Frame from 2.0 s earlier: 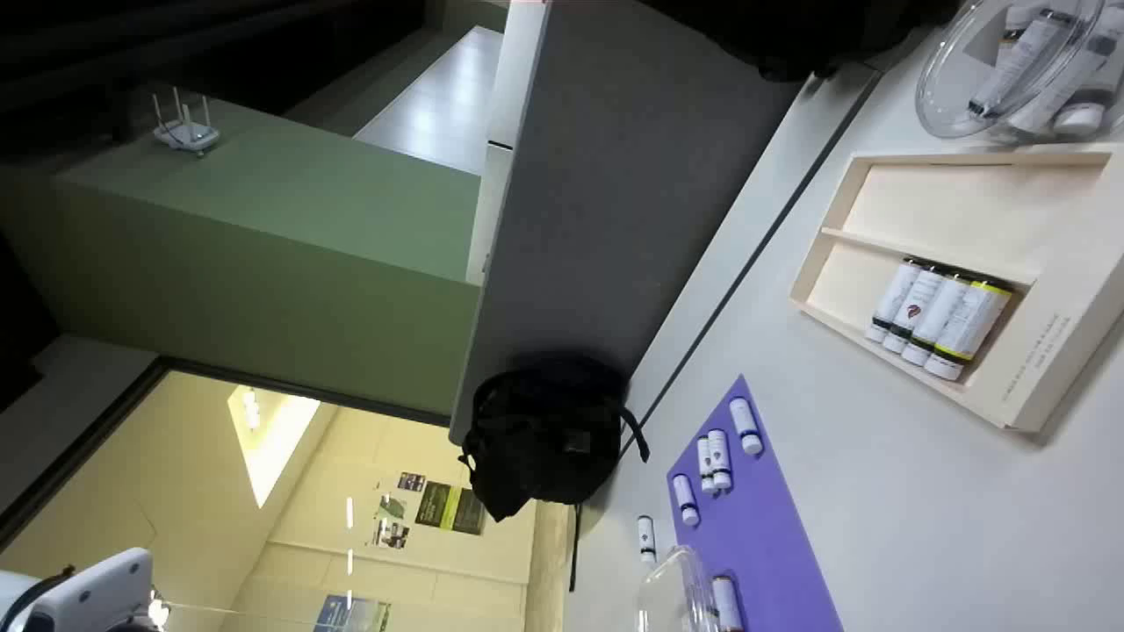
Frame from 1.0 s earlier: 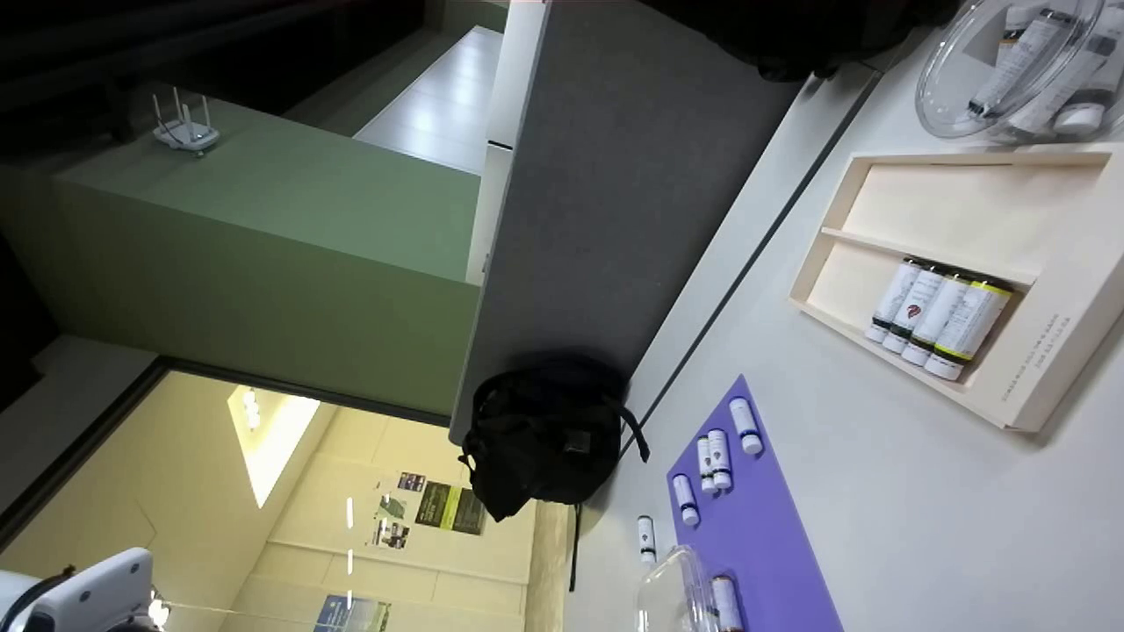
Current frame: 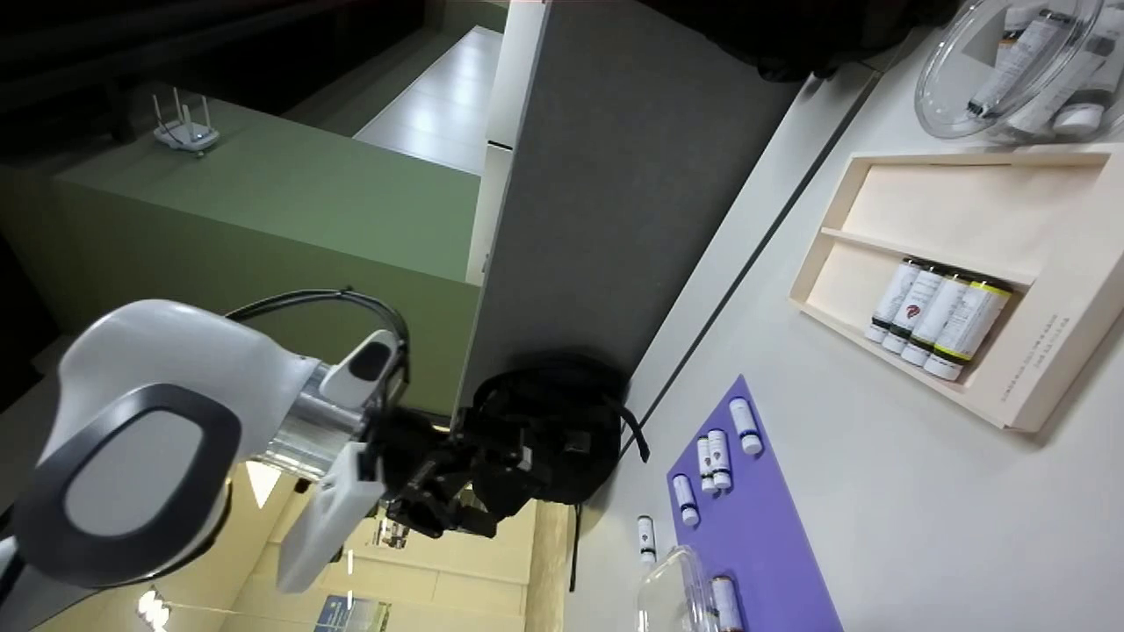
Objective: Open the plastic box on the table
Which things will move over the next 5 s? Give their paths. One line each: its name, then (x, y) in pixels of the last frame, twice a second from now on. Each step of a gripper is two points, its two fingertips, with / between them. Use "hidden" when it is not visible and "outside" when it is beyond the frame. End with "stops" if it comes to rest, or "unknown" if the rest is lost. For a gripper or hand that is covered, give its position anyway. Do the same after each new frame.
gripper: (547, 477)/(498, 525) (554, 475)/(504, 523) (607, 540)/(535, 583) outside outside outside outside/(622, 623) outside/(626, 609) outside/(633, 607) outside/(647, 616) outside

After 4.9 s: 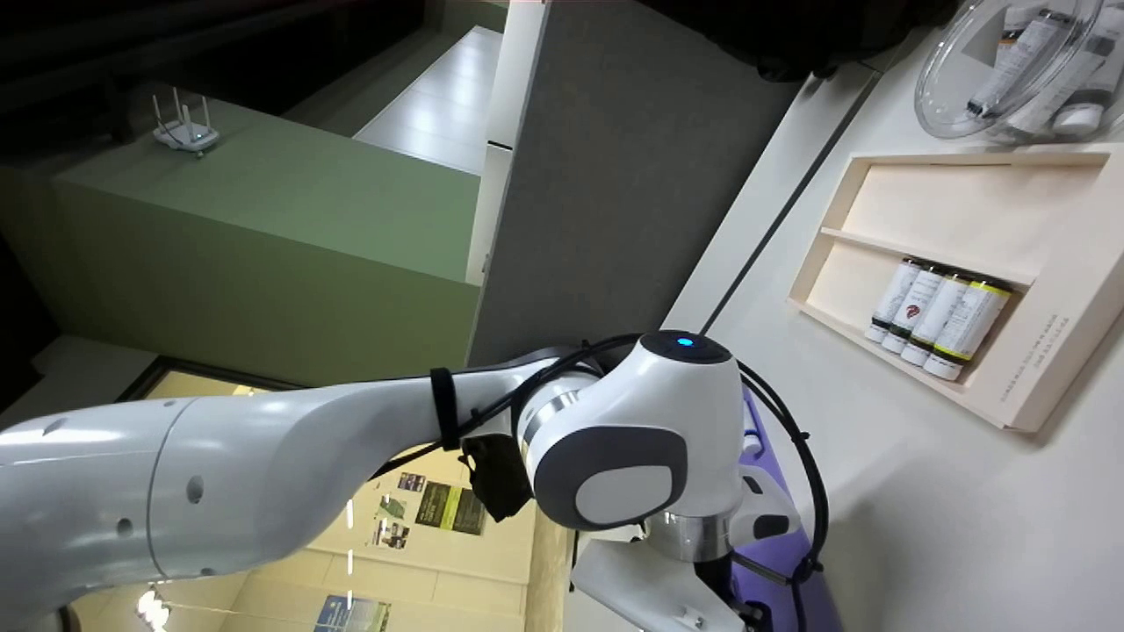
gripper: outside/(656, 630) outside/(648, 628) outside/(638, 610) outside/(626, 597) (694, 630)/(621, 590) outside/(630, 611) outside/(638, 620) outside outside outside/(629, 625) outside/(613, 611)

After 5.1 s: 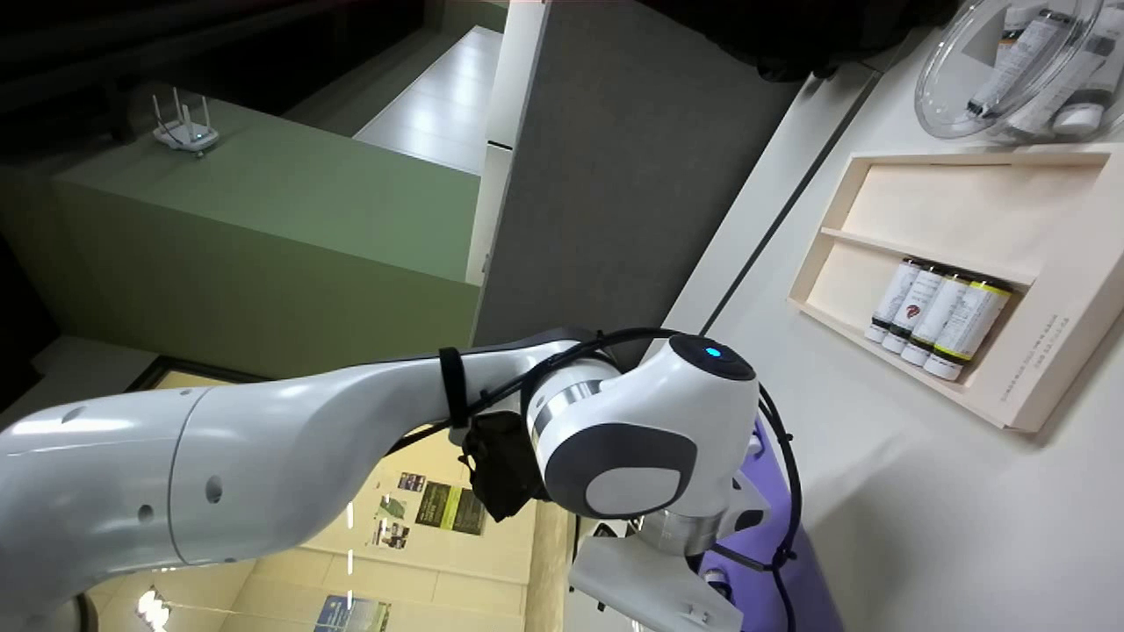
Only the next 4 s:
clear plastic box: hidden (676, 606) (673, 603) (671, 595) (671, 588) (672, 582) (673, 576) (675, 569) (676, 564)
gripper: outside/(609, 607) (665, 630)/(594, 591) (654, 607)/(587, 569) (634, 583)/(569, 548) (622, 562)/(558, 531) (615, 543)/(551, 516) (605, 528)/(541, 505) (605, 514)/(540, 497) (591, 485)/(528, 491)

